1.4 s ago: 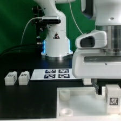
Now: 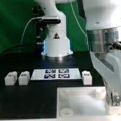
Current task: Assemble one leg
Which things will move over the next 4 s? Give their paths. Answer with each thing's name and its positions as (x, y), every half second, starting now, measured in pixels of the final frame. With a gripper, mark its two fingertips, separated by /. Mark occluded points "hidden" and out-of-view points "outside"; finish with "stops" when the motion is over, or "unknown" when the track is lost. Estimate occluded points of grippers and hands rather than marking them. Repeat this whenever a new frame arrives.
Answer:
white table leg with tags: (114, 100) (113, 100) (113, 100) (114, 100) (114, 100) (112, 100) (110, 99) (107, 99) (106, 100)
white square tabletop: (90, 103) (90, 103) (90, 103) (90, 103) (90, 103) (90, 101) (88, 98) (85, 100) (84, 103)
gripper: (111, 93)/(116, 99) (110, 93)/(120, 102) (101, 95)/outside (102, 96)/outside (108, 95)/(120, 96) (112, 94)/(117, 100) (112, 94)/(111, 101) (111, 93)/(110, 100) (119, 76)/(119, 89)

